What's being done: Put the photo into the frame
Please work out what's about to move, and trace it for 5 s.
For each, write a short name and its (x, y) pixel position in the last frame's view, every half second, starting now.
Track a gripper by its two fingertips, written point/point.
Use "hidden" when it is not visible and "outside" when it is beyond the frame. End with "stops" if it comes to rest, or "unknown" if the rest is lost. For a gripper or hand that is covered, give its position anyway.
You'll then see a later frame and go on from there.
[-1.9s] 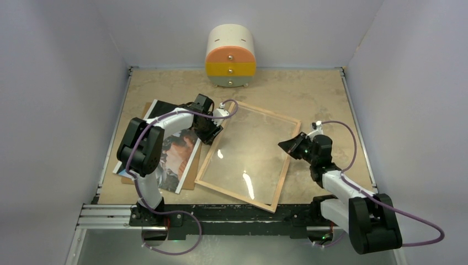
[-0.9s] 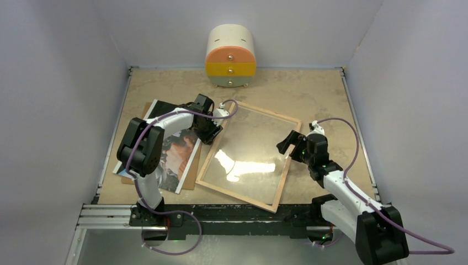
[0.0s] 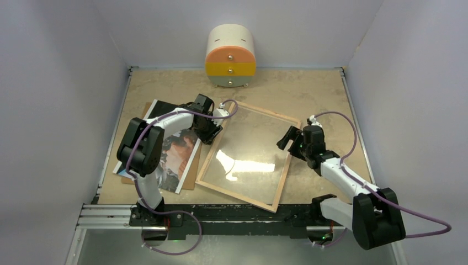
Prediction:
robot's left gripper: (206, 137)/(211, 143) (206, 137)/(210, 143) (206, 137)/(211, 142) (207, 137)/(211, 142) (207, 136)/(211, 142) (214, 141)/(217, 146) (195, 112)/(203, 119) (120, 108)/(132, 111) (126, 127)/(135, 130) (129, 124)/(137, 128) (129, 124)/(137, 128)
robot's right gripper: (278, 143)/(292, 151) (278, 143)/(293, 150) (276, 144)/(290, 151) (273, 142)/(286, 149) (273, 140)/(286, 147) (275, 129)/(288, 135) (243, 114)/(256, 117) (203, 123)/(219, 124) (199, 116)/(215, 119) (198, 111)/(210, 118) (198, 113)/(206, 121)

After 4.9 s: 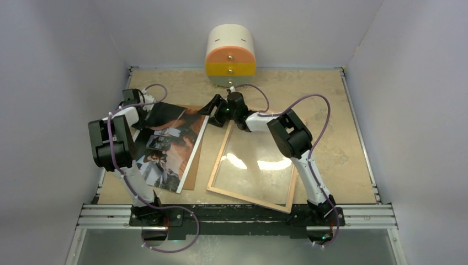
photo print with white back: (165, 145) (165, 144) (163, 143) (191, 113) (225, 89) (270, 107) (309, 125) (301, 130) (317, 115) (324, 108) (306, 124)
robot's left gripper: (129, 124)/(137, 128) (130, 124)/(137, 128) (130, 124)/(137, 128) (125, 120)/(141, 127) (125, 105)/(142, 112) (147, 104)/(164, 113) (147, 111)/(164, 120) stops
robot's right gripper: (198, 113)/(206, 121) (197, 112)/(202, 117) (192, 114)/(194, 115) (195, 105)/(195, 105) (255, 68)/(255, 68) (328, 83)/(328, 83) (292, 93)/(292, 93) (269, 105)/(269, 105) (358, 73)/(358, 73) (304, 89)/(304, 89) (269, 114)/(269, 114)

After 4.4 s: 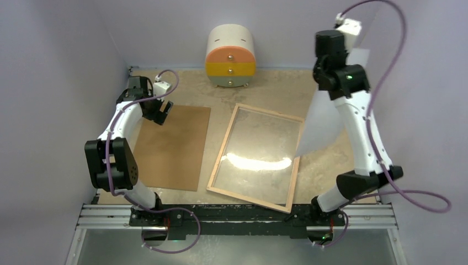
photo print with white back: (329, 104) (311, 120) (293, 135) (275, 151) (261, 152) (260, 154) stops
robot's left gripper: (146, 112)/(163, 121) (146, 113)/(164, 121) (147, 114)/(164, 122) (148, 114)/(165, 122) (154, 114)/(171, 123) (164, 115)/(180, 126) (163, 116)/(179, 127) (163, 116)/(179, 126) (162, 116)/(178, 127) (160, 116)/(177, 128) (128, 108)/(147, 116)
robot's right gripper: (330, 64)/(330, 64) (278, 114)/(278, 114) (262, 111)/(262, 111) (263, 108)/(263, 108) (261, 107)/(261, 107) (259, 111)/(259, 111) (260, 112)/(260, 112) (258, 120)/(258, 120) (250, 108)/(266, 121) (247, 104)/(264, 116) (212, 109)/(231, 116)

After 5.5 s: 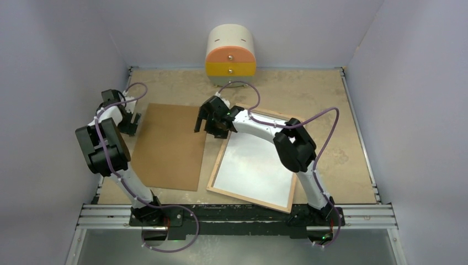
brown backing board: (171, 146) (171, 146) (171, 147) (171, 146) (174, 143) (177, 141) (204, 128) (212, 116) (209, 110) (197, 107) (192, 113)
robot's left gripper: (112, 130)/(130, 135) (119, 132)/(137, 136) (125, 131)/(141, 137) (122, 126)/(138, 134) (139, 127)/(154, 134) (144, 125)/(160, 133) (148, 90)/(160, 117) (168, 116)/(172, 145) (170, 118)/(173, 140) (169, 114)/(170, 115) (170, 116)/(170, 117)
robot's right gripper: (196, 131)/(215, 136) (194, 134)/(211, 141) (191, 132)/(206, 141) (185, 130)/(194, 141) (179, 127)/(185, 132) (200, 134)/(200, 134) (227, 120)/(227, 120) (236, 113)/(236, 113) (233, 108)/(233, 108) (225, 107)/(225, 107) (227, 118)/(242, 121)

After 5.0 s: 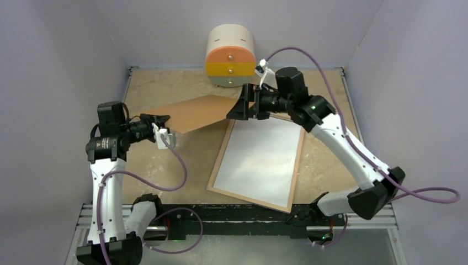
brown backing board: (192, 113) (198, 124) (197, 124) (196, 112) (216, 102) (245, 126) (257, 143) (261, 146) (263, 147) stops
robot's left gripper: (170, 116)/(170, 118) (174, 123)/(174, 124) (174, 123)/(174, 124) (169, 89)/(175, 113) (124, 43)/(149, 62) (128, 54)/(151, 69) (160, 91)/(175, 104) (167, 100)/(180, 113) stops
robot's right gripper: (227, 116)/(242, 116) (228, 140)/(233, 116) (215, 139)/(216, 128) (218, 120)/(218, 120) (225, 99)/(225, 99) (271, 95)/(271, 95) (282, 131)/(282, 131) (289, 130)/(289, 130) (288, 132)/(288, 132) (286, 134)/(286, 134) (286, 137)/(286, 137)

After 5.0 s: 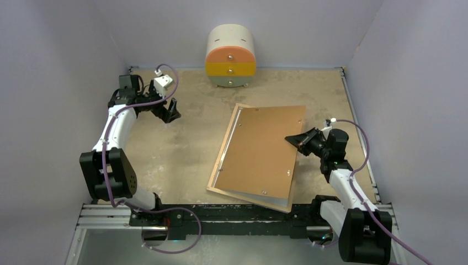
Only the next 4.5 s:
wooden picture frame: (260, 155) (258, 155) (252, 152) (243, 150) (239, 149) stops
photo print with white back: (260, 156) (258, 155) (252, 153) (243, 150) (239, 149) hidden hidden hidden hidden hidden
brown backing board: (262, 150) (259, 150) (251, 147) (242, 144) (239, 145) stops
robot's left gripper: (167, 102)/(181, 115) (168, 104)/(181, 117) (168, 105)/(181, 118) (168, 110)/(181, 123) (169, 114)/(181, 126) (168, 116)/(181, 128) (172, 119)/(184, 130) (196, 136)/(201, 142) (198, 142)/(202, 145) (199, 144)/(201, 147)
robot's right gripper: (286, 137)/(286, 137) (286, 138)/(286, 138) (277, 137)/(277, 137) (261, 129)/(265, 133) (253, 128)/(267, 136) (257, 135)/(276, 140) (251, 128)/(268, 131) (213, 161)/(217, 158) (207, 174)/(209, 172) (203, 173)/(203, 173)

